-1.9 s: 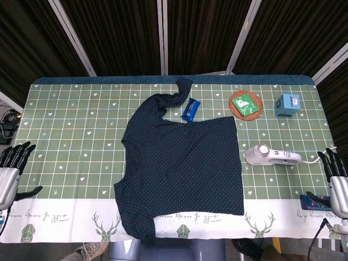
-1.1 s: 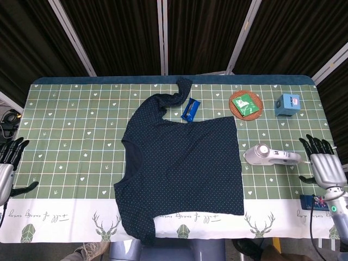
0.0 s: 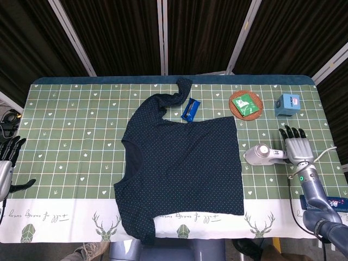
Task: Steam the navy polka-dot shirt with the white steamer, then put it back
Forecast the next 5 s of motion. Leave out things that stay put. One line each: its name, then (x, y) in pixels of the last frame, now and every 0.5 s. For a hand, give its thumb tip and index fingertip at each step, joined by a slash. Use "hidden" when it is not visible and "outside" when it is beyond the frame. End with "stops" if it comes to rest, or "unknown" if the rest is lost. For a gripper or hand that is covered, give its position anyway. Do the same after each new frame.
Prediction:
white handheld steamer: (270, 156) (270, 154) (265, 147) (225, 137) (200, 150) (201, 153) (205, 156) (203, 163) (200, 170) (205, 168) (217, 165)
right robot hand: (283, 160)/(279, 129) (282, 157)/(279, 145) (277, 152)/(272, 139) (238, 141)/(230, 126) (213, 151)/(204, 138) (214, 155)/(205, 142) (218, 159)/(209, 147) (217, 165)/(208, 155) (215, 171)/(205, 161) (219, 168)/(209, 158) (232, 165)/(222, 154)

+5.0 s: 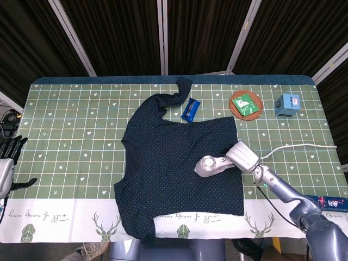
white handheld steamer: (217, 165) (209, 166) (197, 169) (200, 168) (219, 166) (204, 170) (197, 172) (213, 168) (232, 156) (248, 137) (261, 136)
right robot hand: (232, 165)/(222, 154) (223, 169)/(213, 159) (211, 169)/(200, 160) (214, 169)/(203, 158) (233, 168)/(222, 156) (219, 172)/(208, 160) (210, 173)/(199, 162) (227, 170)/(217, 159) (244, 160)/(235, 147) (260, 143)/(253, 129) (270, 142)/(264, 124)

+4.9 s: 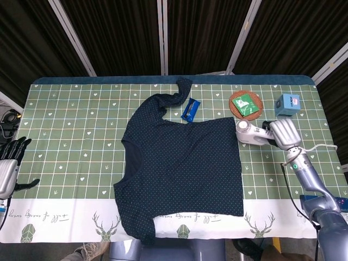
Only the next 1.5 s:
left robot hand: (39, 180)/(32, 139) (39, 180)/(30, 139) (37, 181)/(27, 139) (35, 181)/(24, 139)
right robot hand: (269, 141)/(264, 127) (271, 146)/(266, 113) (278, 159)/(272, 123) (283, 169)/(277, 132)

